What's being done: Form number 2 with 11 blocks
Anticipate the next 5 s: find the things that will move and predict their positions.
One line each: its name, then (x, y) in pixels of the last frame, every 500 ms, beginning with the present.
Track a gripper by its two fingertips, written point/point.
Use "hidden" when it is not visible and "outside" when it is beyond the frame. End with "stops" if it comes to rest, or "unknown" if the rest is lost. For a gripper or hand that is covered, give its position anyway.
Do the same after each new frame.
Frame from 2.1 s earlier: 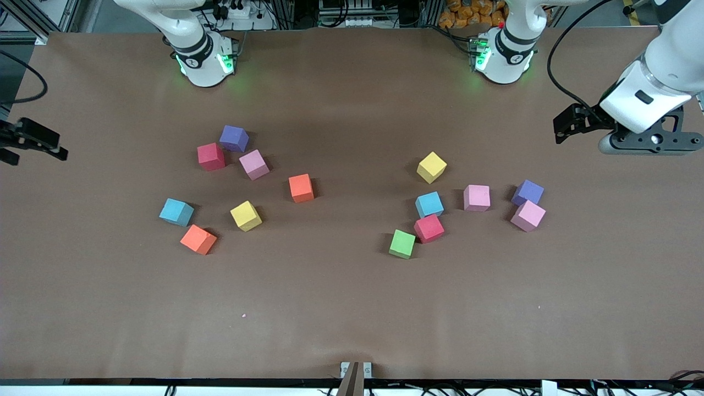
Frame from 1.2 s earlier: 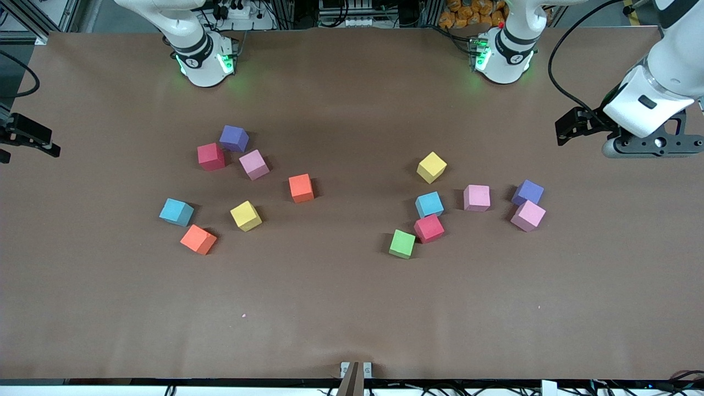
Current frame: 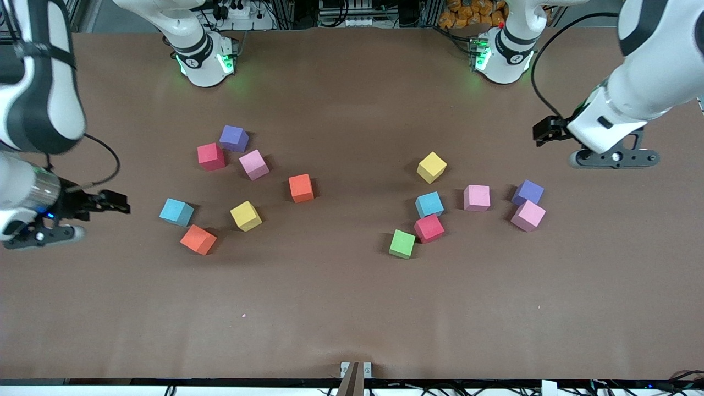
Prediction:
orange cube: (198, 239) (198, 239) (198, 239) (198, 239) (198, 239) (198, 239) (199, 236) (209, 226) (227, 210) (246, 192) (260, 179)
robot's left gripper: (540, 143)/(583, 144) (513, 156)/(553, 154) (484, 184)/(521, 182) (457, 194)/(491, 191) (445, 194)/(478, 189) (449, 195)/(480, 190) (463, 202)/(494, 199) (467, 203)/(497, 201) (466, 200)/(495, 199) (469, 201)/(487, 201) (442, 182)/(461, 183)
robot's right gripper: (89, 216)/(127, 210) (140, 231)/(171, 237) (156, 236)/(182, 251) (169, 234)/(193, 251) (183, 235)/(207, 249) (183, 234)/(208, 245) (190, 237)/(205, 244) (196, 226)/(213, 231) (232, 213)/(249, 215) (234, 191)/(253, 191) (249, 179)/(268, 178)

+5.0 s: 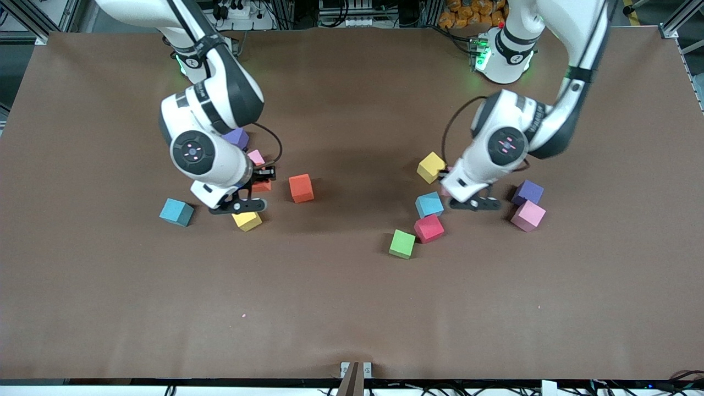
orange cube: (260, 179) (261, 176) (252, 184) (246, 190) (247, 190) (249, 190) (257, 184) (290, 150) (308, 127) (318, 118) (323, 116)
robot's left gripper: (447, 185)/(466, 185) (389, 155)/(407, 154) (355, 140)/(371, 138) (341, 126)/(357, 125) (340, 127)/(356, 126) (337, 125)/(356, 125) (347, 145)/(376, 139) (405, 190)/(436, 185) (473, 217)/(505, 223) (494, 213)/(522, 228) (505, 210)/(532, 227)
robot's right gripper: (248, 180)/(267, 179) (250, 178)/(269, 176) (242, 186)/(261, 185) (235, 191)/(254, 191) (236, 192)/(255, 191) (238, 191)/(257, 190) (241, 189)/(260, 187) (271, 163)/(287, 153) (306, 127)/(316, 113) (311, 131)/(315, 116) (325, 124)/(326, 109)

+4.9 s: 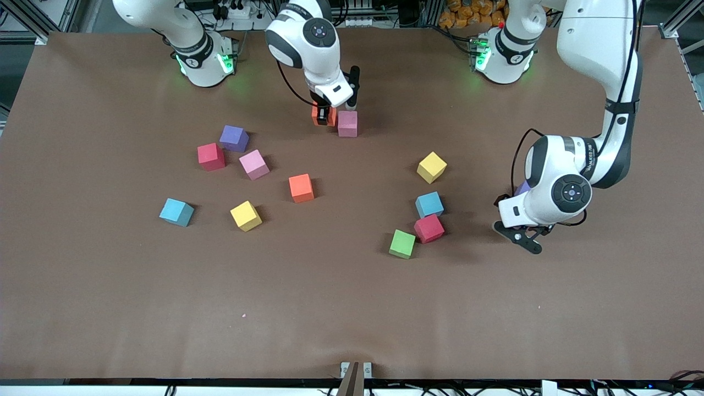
pink cube: hidden hidden hidden hidden hidden (515, 210) (498, 192) hidden (456, 119) (418, 120) (390, 122)
robot's left gripper: (502, 211)/(529, 227) (514, 210)/(541, 227) (516, 209)/(543, 225) (519, 210)/(544, 225) (523, 214)/(540, 223) (508, 208)/(528, 215) (488, 178)/(508, 185) (480, 146)/(499, 154) (452, 115)/(469, 126) (412, 110)/(424, 122) (385, 112)/(394, 125)
robot's right gripper: (324, 122)/(326, 108) (324, 127)/(325, 113) (324, 131)/(325, 117) (327, 132)/(327, 118) (328, 133)/(328, 119) (328, 134)/(328, 119) (330, 136)/(330, 113) (322, 128)/(324, 104) (275, 162)/(288, 136) (232, 190)/(255, 168) (248, 192)/(275, 177)

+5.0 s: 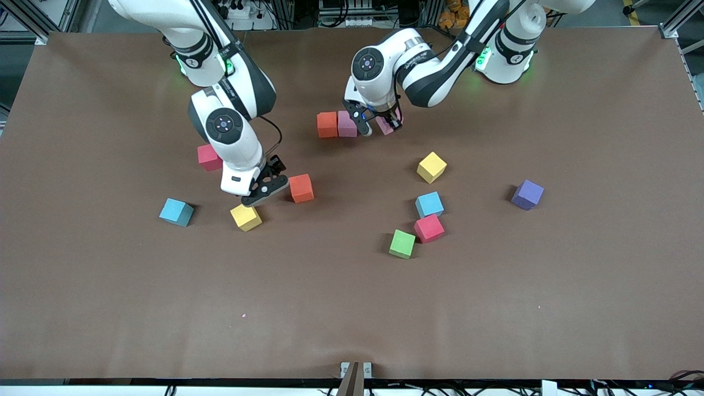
pink cube: (387, 122) (385, 124) (382, 128) (375, 129) (373, 127) (371, 126) stops
orange cube: (300, 188) (300, 188) (300, 188) (300, 188) (300, 188) (300, 188) (295, 188) (295, 188) (291, 190) (282, 194) (285, 193)
robot's left gripper: (385, 112)/(393, 125) (383, 118)/(389, 131) (380, 122)/(384, 135) (373, 122)/(376, 136) (371, 121)/(374, 134) (369, 119)/(371, 132) (369, 119)/(370, 132) (369, 119)/(370, 132) (368, 119)/(368, 132) (365, 119)/(365, 132) (363, 113)/(363, 136)
robot's right gripper: (249, 193)/(276, 178) (264, 187)/(292, 177) (283, 183)/(311, 178) (286, 188)/(314, 184) (287, 191)/(314, 188) (291, 191)/(308, 189) (284, 188)/(302, 187) (284, 188)/(302, 187) (282, 189)/(300, 188) (272, 192)/(291, 191) (273, 191)/(292, 190)

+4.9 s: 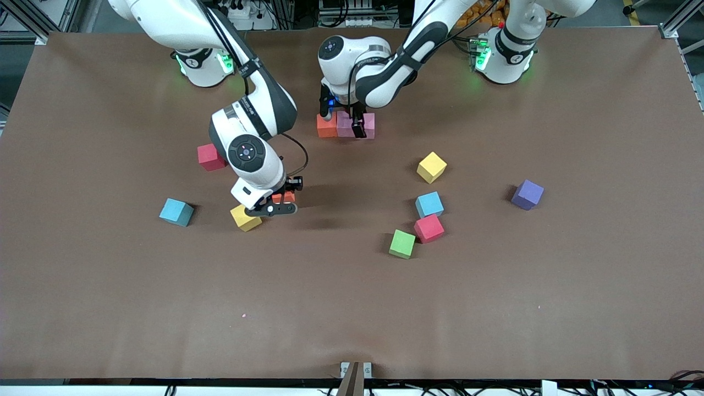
orange cube: (284, 194) (289, 190) (314, 175) (339, 159) (355, 149) (362, 145) stops
robot's left gripper: (363, 114)/(363, 136) (368, 109)/(369, 131) (398, 116)/(404, 139) (441, 149)/(455, 173) (475, 196)/(497, 220) (465, 205)/(491, 227) (463, 198)/(489, 217) (433, 176)/(462, 192) (427, 158)/(453, 174) (423, 154)/(446, 170) (421, 156)/(443, 173)
robot's right gripper: (273, 191)/(292, 190) (278, 188)/(297, 188) (301, 177)/(320, 178) (334, 160)/(352, 160) (347, 152)/(364, 152) (353, 151)/(370, 152) (355, 150)/(372, 150) (356, 147)/(373, 148) (355, 147)/(372, 148) (355, 147)/(372, 148) (348, 145)/(375, 147)

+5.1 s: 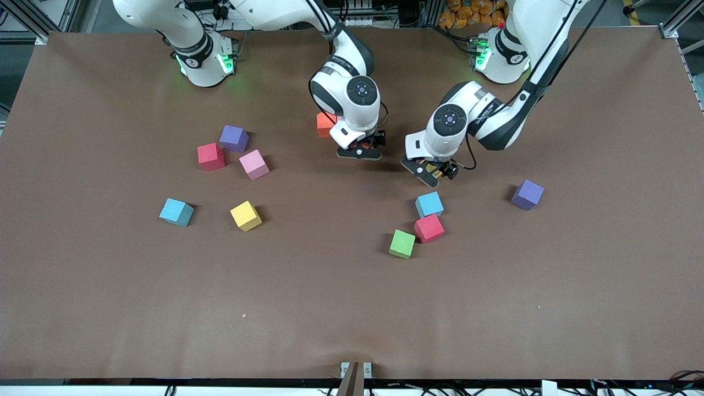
yellow cube: (431, 167) (430, 167) (422, 166) (404, 164) (392, 166) (382, 168) (374, 165) stops
robot's left gripper: (421, 157)/(443, 174) (424, 162)/(438, 172) (417, 166)/(433, 174) (390, 163)/(408, 167) (371, 165)/(388, 165) (362, 167)/(380, 165) (356, 161)/(372, 160) (356, 161)/(372, 160) (355, 161)/(371, 161) (354, 161)/(371, 161) (349, 164)/(377, 163)
robot's right gripper: (347, 145)/(374, 147) (336, 146)/(365, 149) (288, 188)/(318, 192) (246, 214)/(276, 208) (231, 225)/(259, 213) (236, 225)/(263, 212) stops

